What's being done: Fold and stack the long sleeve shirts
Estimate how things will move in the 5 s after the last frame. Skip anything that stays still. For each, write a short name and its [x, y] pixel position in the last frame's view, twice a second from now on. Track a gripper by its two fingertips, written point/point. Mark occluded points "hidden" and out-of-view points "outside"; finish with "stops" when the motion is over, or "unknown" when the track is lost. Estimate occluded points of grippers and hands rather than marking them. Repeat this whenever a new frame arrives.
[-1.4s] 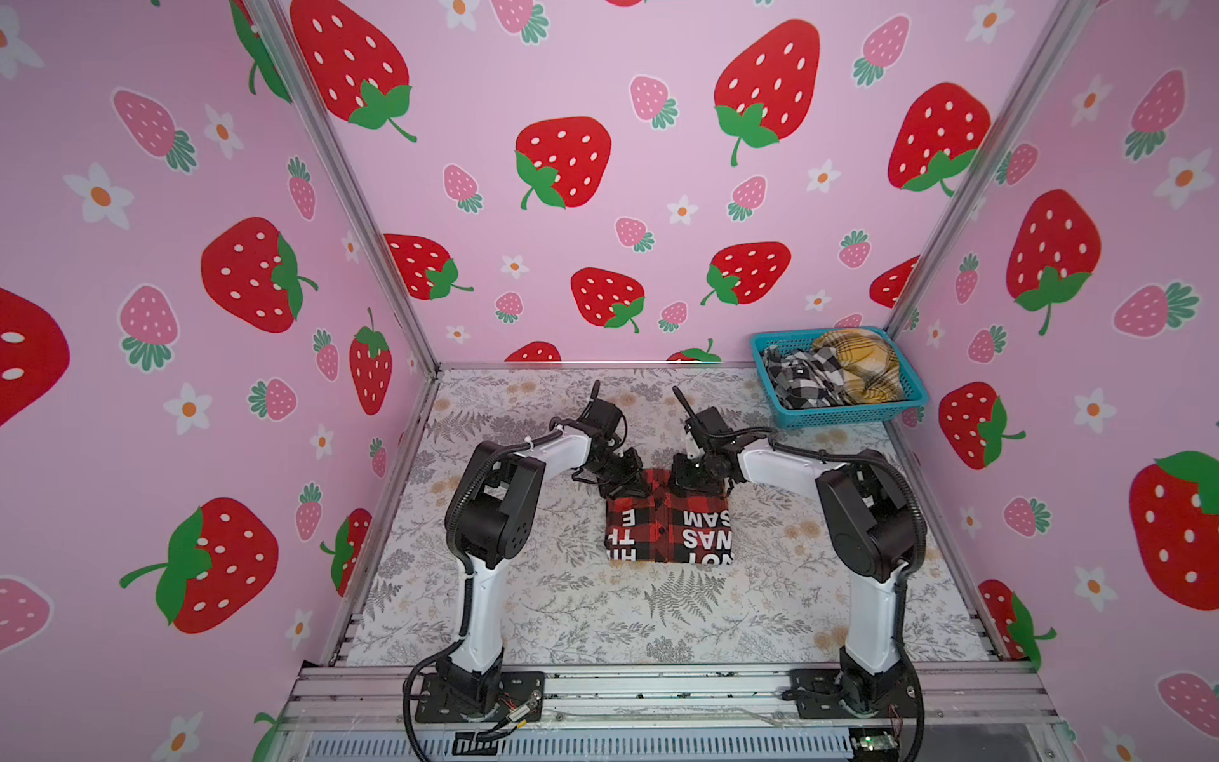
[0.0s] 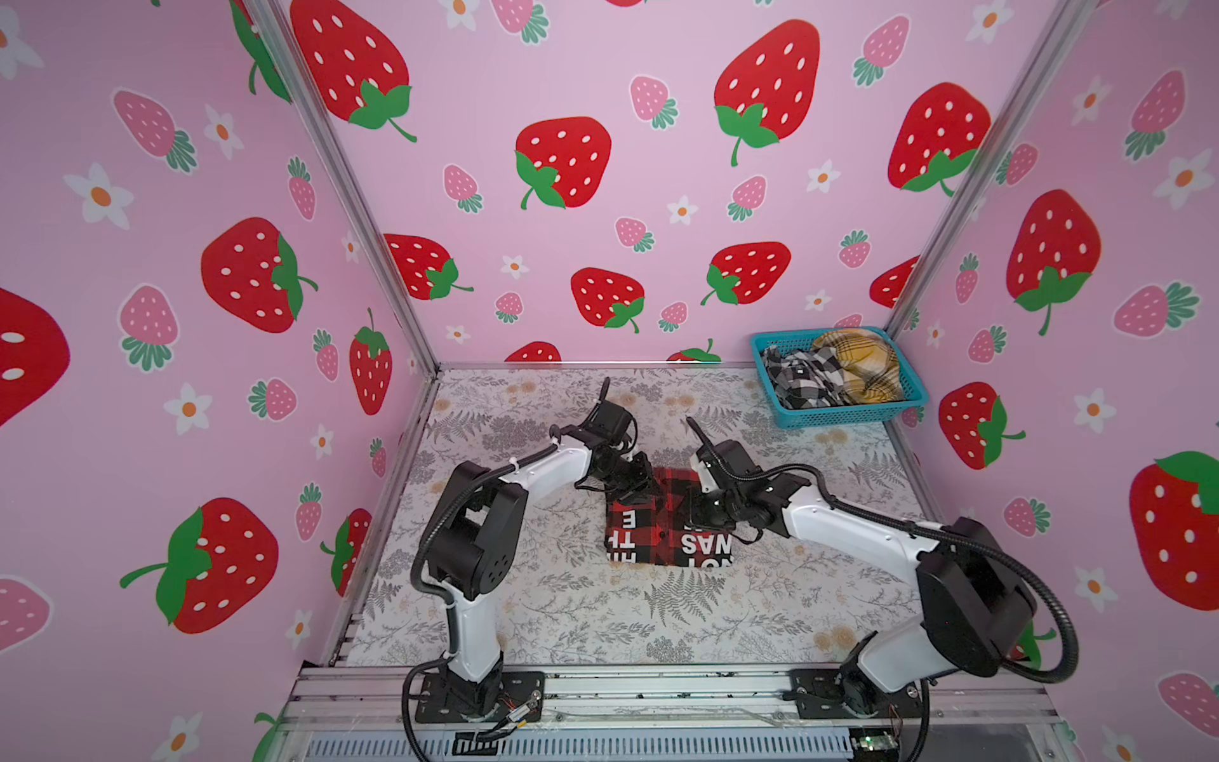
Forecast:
robot's left gripper: [652, 497]/[662, 491] [581, 485]/[599, 475] [575, 524]/[591, 508] [570, 524]/[588, 504] [567, 544]/[588, 521] [576, 541]/[594, 514] [601, 519]/[617, 495] [609, 513]/[625, 491] [624, 512]/[636, 491] [631, 510]/[641, 494] [634, 511]/[641, 499]
robot's right gripper: [676, 513]/[683, 515] [709, 502]/[716, 505] [720, 507]/[735, 513] [720, 508]/[736, 514] [721, 508]/[737, 514] [721, 509]/[737, 514] [721, 519]/[735, 523] [719, 517]/[730, 521] stops

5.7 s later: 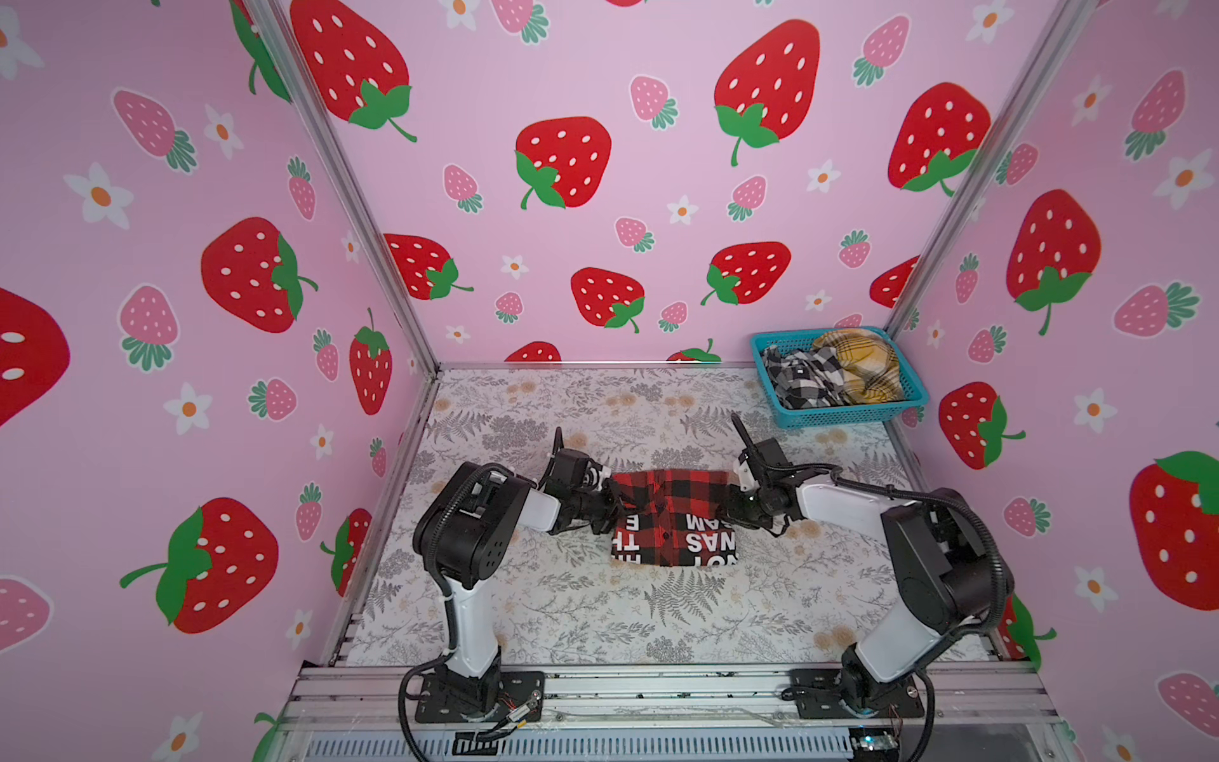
red and black plaid shirt: [674, 518] [672, 522] [670, 524] [667, 525] [608, 513] [536, 498] [523, 500] [551, 514] [579, 529] [601, 529] [621, 526]
robot's left gripper: [642, 511]/[644, 509] [641, 515]/[642, 513] [640, 516]/[641, 514] [637, 517]/[639, 515] [621, 493]/[623, 492] [521, 437]/[524, 436] [567, 489]/[585, 495] [637, 490]/[653, 489] [535, 529]/[538, 527] [570, 535]/[572, 533] [581, 527]/[592, 522]
robot's right gripper: [716, 514]/[726, 518] [727, 493]/[737, 497] [732, 493]/[744, 497] [733, 487]/[746, 492] [735, 479]/[748, 483] [731, 489]/[743, 494] [733, 510]/[745, 514] [725, 520]/[739, 523] [632, 524]/[649, 523] [658, 520]/[659, 521] [679, 504]/[694, 505]

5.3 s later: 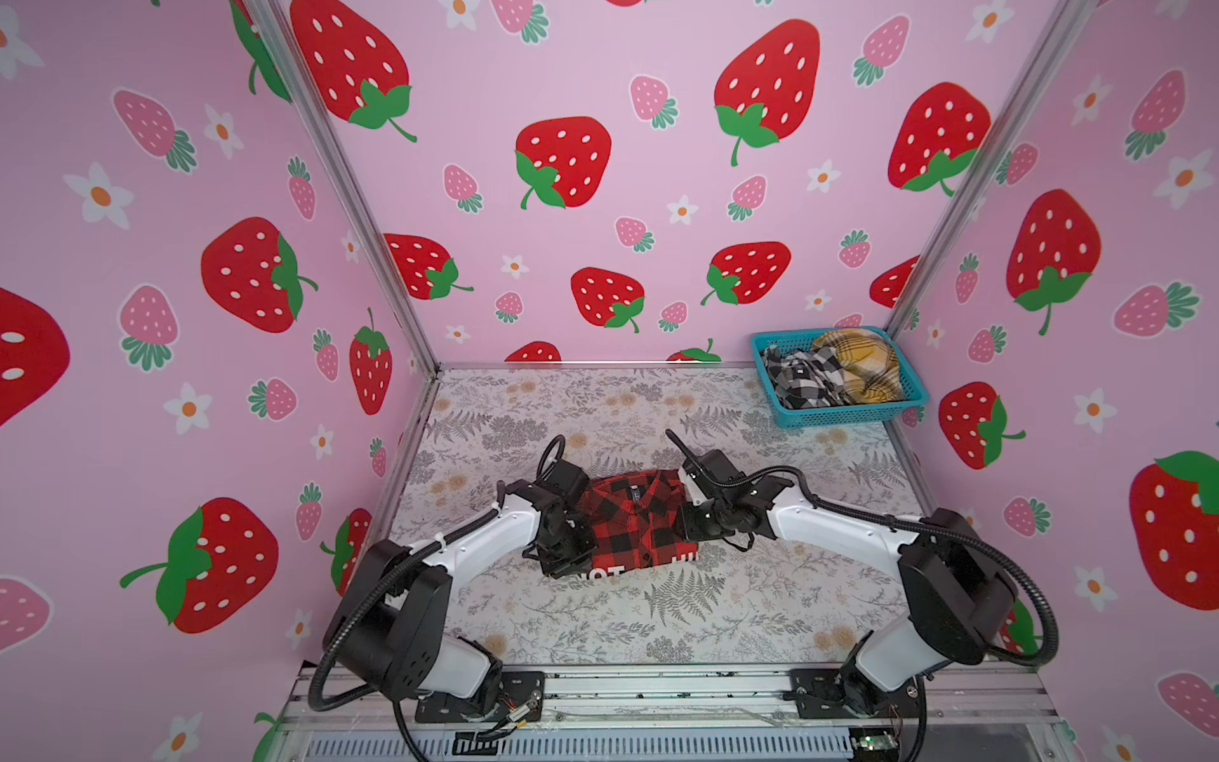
robot's left gripper: [587, 568]/[590, 566] [571, 571]/[571, 571] [582, 513]/[582, 513] [577, 505]/[580, 503] [578, 509]/[580, 507] [575, 534]/[575, 534] [559, 513]/[577, 501] [532, 496]/[557, 481] [548, 507]/[569, 492] [556, 520]/[572, 506] [566, 520]/[579, 506]
robot's right gripper: [674, 527]/[687, 527] [671, 535]/[681, 535] [657, 495]/[666, 495] [648, 486]/[655, 486] [659, 477]/[667, 477] [672, 526]/[680, 527] [673, 506]/[681, 506] [708, 489]/[717, 490] [742, 497]/[751, 500] stops

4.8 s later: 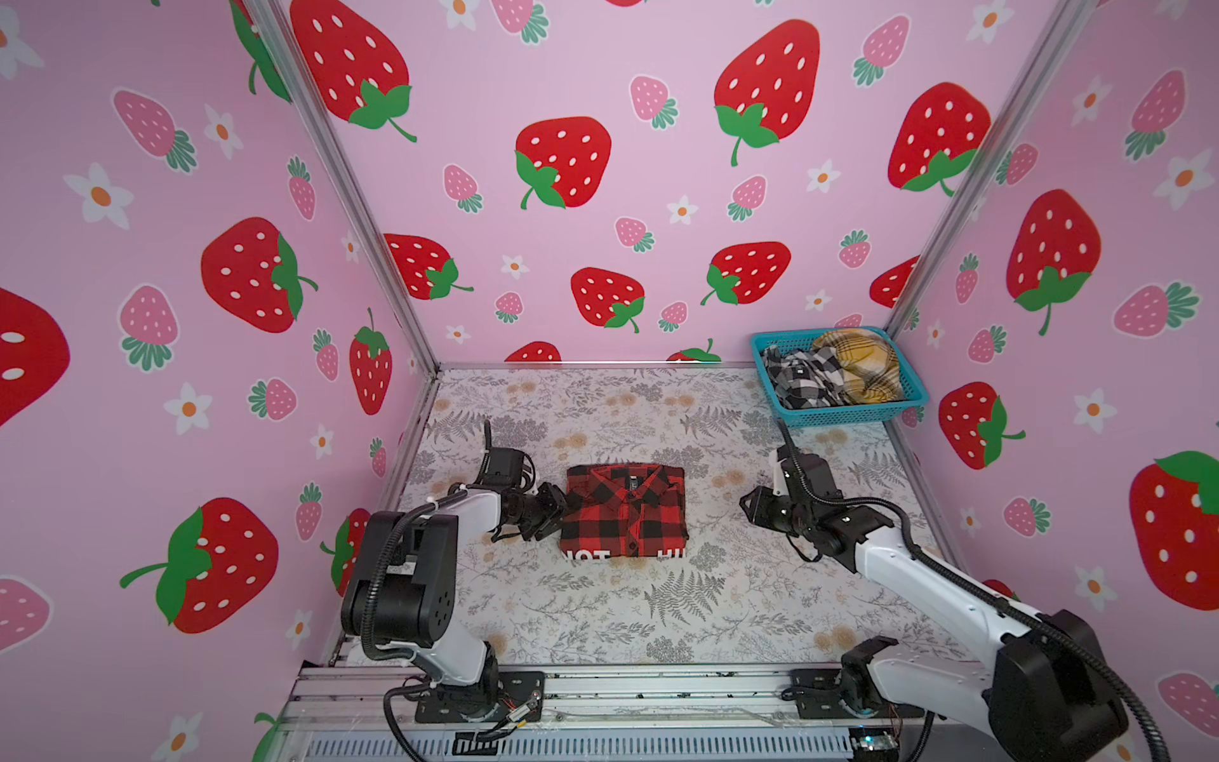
red and black plaid shirt: [623, 511] [625, 511] [630, 509] [613, 505] [554, 492] [495, 480] [477, 478] [462, 476] [459, 476] [466, 469] [467, 469]
robot's left gripper: [563, 523]/[577, 508] [573, 515]/[583, 504] [581, 510]/[581, 509] [561, 496]/[561, 496] [494, 484]/[494, 484] [443, 463]/[444, 463] [411, 460]/[412, 460] [386, 461]/[414, 456] [405, 500]/[406, 499] [410, 490]/[427, 477] [444, 462]/[480, 442]
robot's right gripper: [741, 500]/[750, 504] [738, 502]/[746, 505] [737, 504]/[746, 507] [735, 500]/[744, 504] [733, 500]/[742, 503] [728, 519]/[735, 522] [724, 525]/[731, 528] [718, 495]/[737, 501] [729, 493]/[743, 498] [736, 477]/[752, 483] [789, 429]/[834, 447]

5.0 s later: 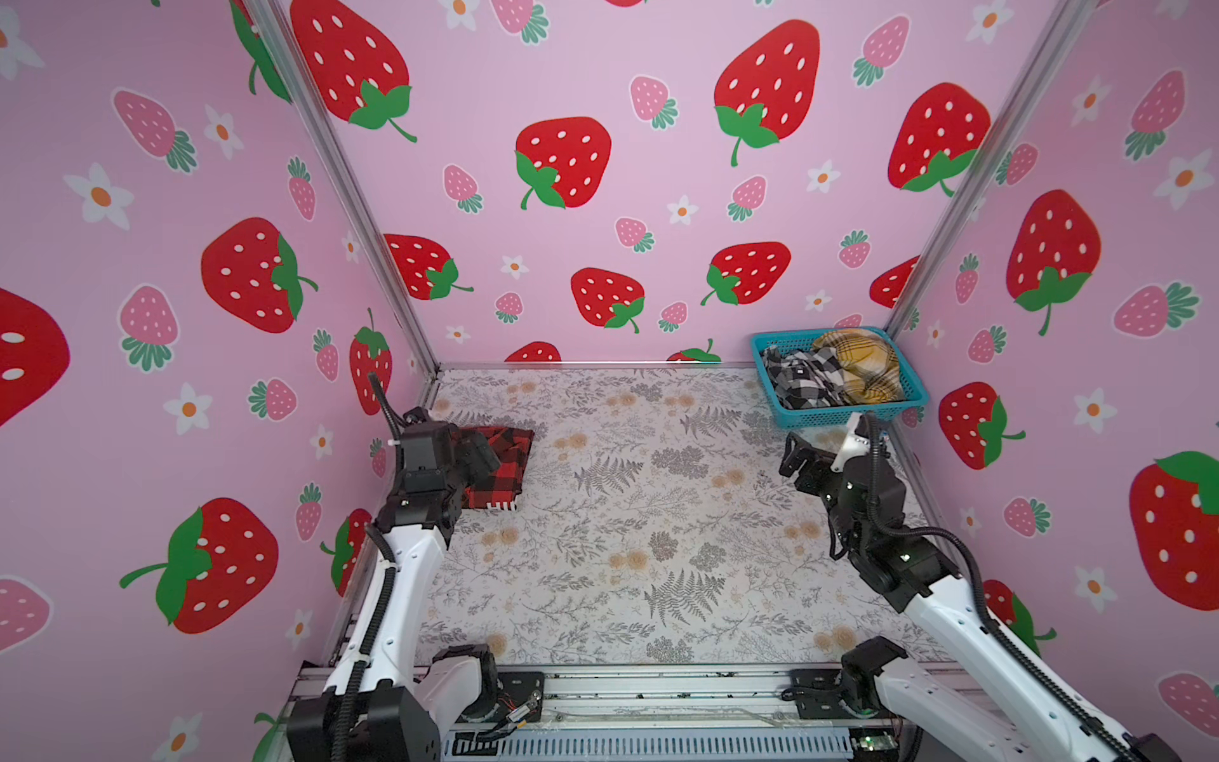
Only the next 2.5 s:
robot's left gripper: [440, 467]/[483, 444] [452, 497]/[495, 480] [490, 474]/[533, 470] stops
robot's right gripper: [792, 434]/[838, 452] [839, 487]/[888, 511] [817, 469]/[864, 480] [807, 462]/[854, 469] stops

